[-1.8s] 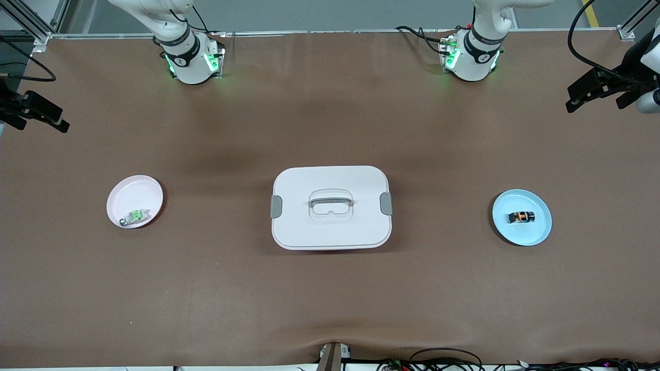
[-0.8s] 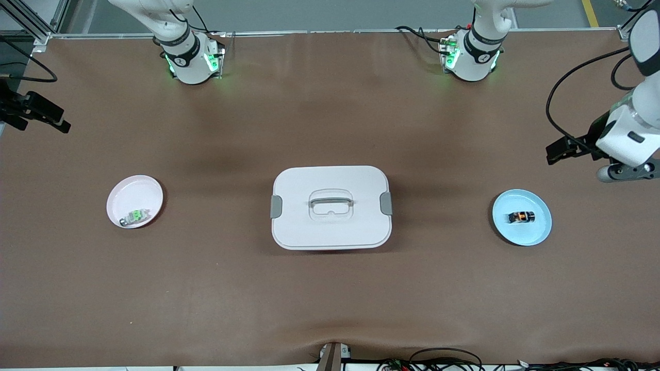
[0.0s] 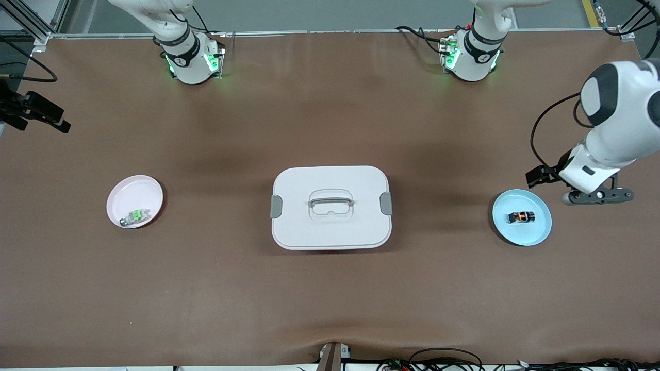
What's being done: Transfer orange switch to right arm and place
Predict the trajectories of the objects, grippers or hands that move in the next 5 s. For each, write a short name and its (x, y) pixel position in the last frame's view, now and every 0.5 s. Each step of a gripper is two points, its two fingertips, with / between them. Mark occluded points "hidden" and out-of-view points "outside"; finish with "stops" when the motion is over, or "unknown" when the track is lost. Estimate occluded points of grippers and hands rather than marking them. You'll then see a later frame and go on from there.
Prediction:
orange and black switch: (522, 216) (522, 216) (522, 216) (522, 216) (522, 216) (522, 216) (523, 217) (520, 215) (498, 201) (459, 185) (406, 165)
robot's left gripper: (532, 185)/(566, 183) (520, 201)/(550, 199) (514, 210)/(543, 209) (513, 215)/(542, 213) (510, 216)/(538, 215) (508, 218)/(531, 217) (515, 223)/(537, 222) (513, 218)/(535, 217) (500, 202)/(521, 198) (454, 187)/(475, 178) (396, 165)/(415, 152)
robot's right gripper: (27, 127)/(67, 130) (27, 127)/(67, 130) (27, 127)/(67, 130) (27, 127)/(67, 130) (27, 127)/(67, 130) (27, 127)/(67, 130) (27, 127)/(67, 130) (44, 132)/(83, 133) (99, 127)/(133, 127) (167, 128)/(198, 128) (245, 131)/(272, 134)

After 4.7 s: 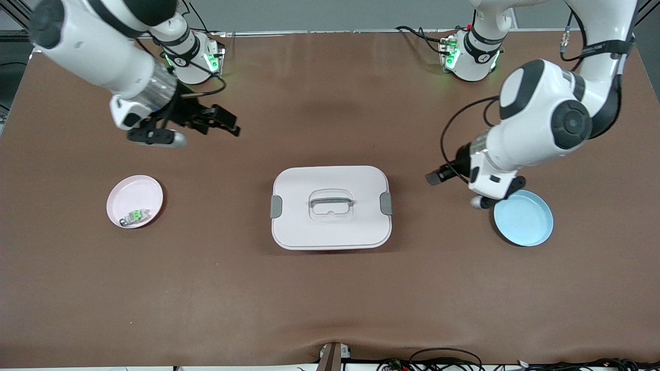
orange and black switch: (434, 177) (383, 156) (357, 144) (341, 134) (339, 131) (337, 129) (334, 128) (332, 128) (331, 127) (327, 130) (321, 135)
robot's left gripper: (428, 178)/(448, 167) (375, 157)/(393, 143) (350, 150)/(366, 132) (335, 144)/(350, 123) (331, 142)/(346, 122) (329, 142)/(344, 122) (325, 142)/(340, 122) stops
robot's right gripper: (209, 131)/(238, 133) (267, 129)/(292, 132) (301, 127)/(322, 132) (322, 132)/(343, 138) (323, 131)/(345, 135) (323, 132)/(346, 134) (324, 133)/(347, 134) (326, 134)/(350, 136) (332, 136)/(349, 138) stops

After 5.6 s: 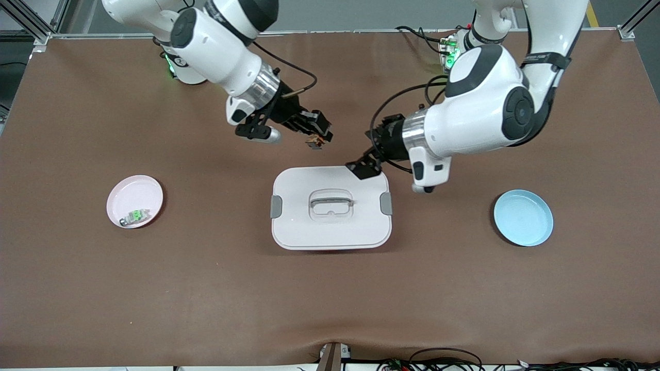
orange and black switch: (315, 141) (258, 143) (192, 158) (137, 170) (104, 183) (98, 188) (99, 187) (101, 182) (118, 181) (127, 187) (133, 188)
robot's left gripper: (349, 165)/(366, 136) (407, 188)/(425, 160) (479, 207)/(506, 184) (532, 209)/(565, 195) (545, 183)/(585, 175) (546, 157)/(592, 153) (553, 136)/(599, 133) (556, 130)/(602, 126) (557, 129)/(603, 125) (552, 128)/(597, 125) (552, 128)/(597, 126)
robot's right gripper: (319, 138)/(331, 139) (259, 139)/(273, 136) (188, 158)/(202, 150) (129, 173)/(142, 161) (94, 190)/(105, 177) (89, 198)/(96, 185) (95, 194)/(101, 181) (97, 190)/(101, 178) (116, 188)/(119, 176) (125, 195)/(128, 184) (131, 196)/(134, 185)

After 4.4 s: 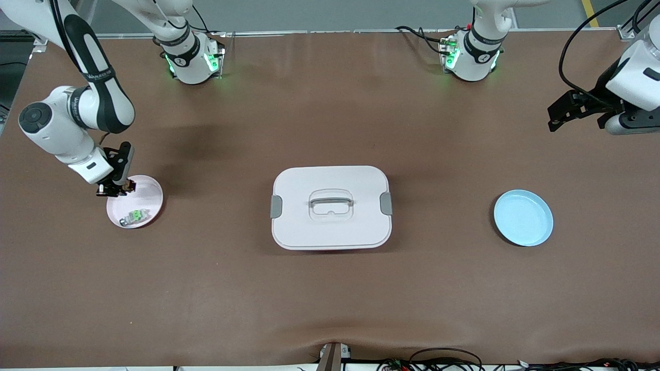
robot's right gripper: (122, 194)/(125, 183) (130, 196)/(133, 185) (134, 194)/(137, 184) (134, 193)/(137, 182) (132, 195)/(137, 181) (117, 207)/(129, 184) (92, 216)/(113, 193) (65, 226)/(99, 208) (52, 225)/(90, 218) (64, 203)/(99, 201) (69, 179)/(102, 182)

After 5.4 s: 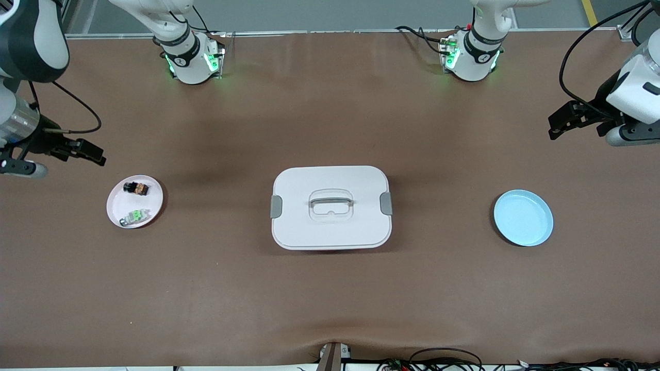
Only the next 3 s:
robot's right gripper: (68, 157)/(102, 162) (59, 136)/(95, 141) (39, 135)/(78, 141) (29, 143)/(69, 149) stops

